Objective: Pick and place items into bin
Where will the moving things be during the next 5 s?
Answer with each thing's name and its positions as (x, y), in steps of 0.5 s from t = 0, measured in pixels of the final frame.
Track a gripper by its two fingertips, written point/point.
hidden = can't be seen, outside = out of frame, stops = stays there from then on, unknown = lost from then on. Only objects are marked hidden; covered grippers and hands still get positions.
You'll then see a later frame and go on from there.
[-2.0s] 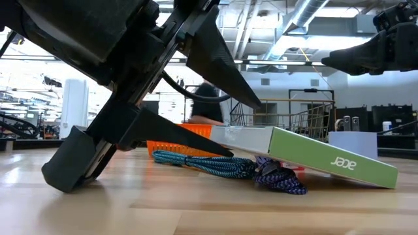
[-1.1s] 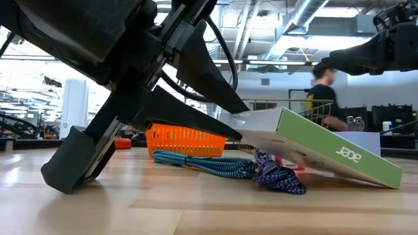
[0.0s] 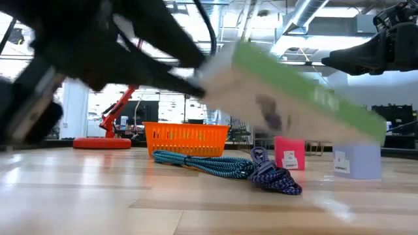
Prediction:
green and white Acer box: (287, 98) (219, 100) (194, 89) (173, 88) (171, 89) (175, 104) (179, 113) (178, 116) stops
robot's left gripper: (210, 81)/(204, 92) (170, 82)/(165, 89) (161, 69)/(156, 75) (144, 69)/(140, 74) (139, 63)/(136, 68) (150, 95)/(147, 99) (155, 100)/(152, 105) (157, 101)/(152, 107) (157, 101)/(152, 108) (156, 102)/(151, 109) (161, 95)/(156, 102)

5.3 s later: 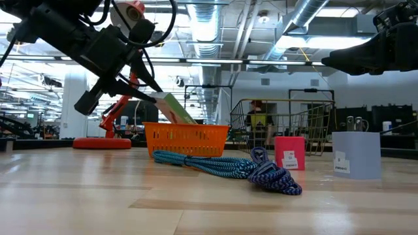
robot's left gripper: (162, 95)/(157, 102) (163, 95)/(155, 106) (168, 83)/(156, 102) (168, 74)/(158, 92) outside outside (140, 2)/(122, 1) (129, 27)/(109, 32) (129, 27)/(108, 32) (130, 25)/(109, 34) (125, 10)/(97, 14)

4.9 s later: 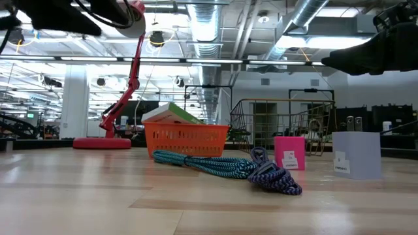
robot's left gripper: (128, 22)/(104, 32) outside outside outside outside outside outside (163, 13)/outside (163, 21)/(159, 4) stops
robot's right gripper: (330, 56)/(322, 62) (330, 56)/(322, 62) (330, 56)/(322, 62) (330, 56)/(322, 62) (330, 56)/(322, 62) (332, 28)/(323, 54) (332, 25)/(323, 54) (324, 45)/(327, 67) (322, 61)/(328, 78) stops

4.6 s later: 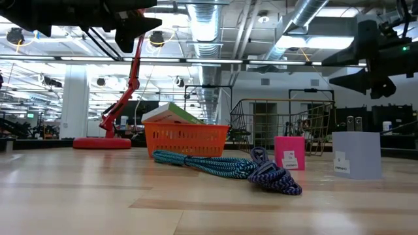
robot's right gripper: (322, 64)/(329, 81) (322, 59)/(327, 78) (348, 66)/(329, 88) (379, 95)/(348, 115) (383, 134)/(351, 141) (391, 157)/(351, 159) (393, 157)/(341, 159) (392, 152)/(339, 155) (386, 146)/(339, 150) (383, 141)/(337, 146) (370, 143)/(346, 146)

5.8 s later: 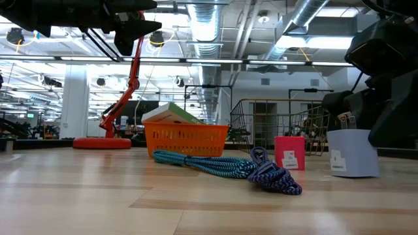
white wall charger: (353, 152) (345, 140) (317, 108) (300, 85) (267, 53) (233, 20) (229, 15) stops
robot's left gripper: (163, 25)/(159, 7) (163, 26)/(159, 9) (161, 36)/(158, 22) (163, 32)/(162, 19) (168, 27)/(168, 14) (202, 30)/(205, 21) (227, 35)/(232, 27) (224, 50)/(228, 45) (229, 29)/(232, 21) (228, 24)/(232, 16) (229, 23)/(231, 19)
robot's right gripper: (366, 143)/(350, 145) (357, 130)/(340, 132) (331, 100)/(317, 101) (311, 79)/(300, 80) (264, 51)/(258, 52) (236, 8)/(235, 11) (236, 6)/(235, 10) (237, 7)/(235, 10) (235, 9)/(234, 12) (235, 7)/(233, 10) (235, 4)/(233, 8)

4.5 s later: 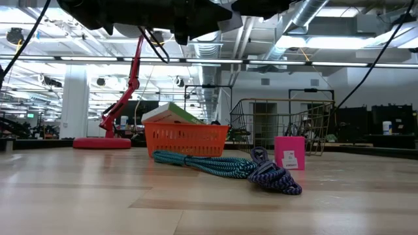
white wall charger: (227, 17) (228, 16) (226, 25) (204, 70) (191, 93) hidden hidden hidden hidden hidden hidden
robot's left gripper: (228, 24)/(232, 16) (229, 23)/(231, 19) (226, 32)/(229, 29) (199, 80)/(203, 81) (190, 96)/(195, 96) (189, 96)/(196, 96) (195, 91)/(201, 92) (199, 55)/(205, 52) (202, 47)/(207, 42) (203, 40)/(209, 34) (203, 40)/(209, 34)
robot's right gripper: (235, 7)/(233, 10) (235, 4)/(233, 8) (237, 9)/(234, 17) (251, 37)/(247, 42) (253, 40)/(249, 45) (253, 40)/(249, 45) (293, 52)/(280, 60) (309, 49)/(294, 66) (313, 86)/(301, 101) (334, 113)/(319, 121) (351, 123)/(334, 131)

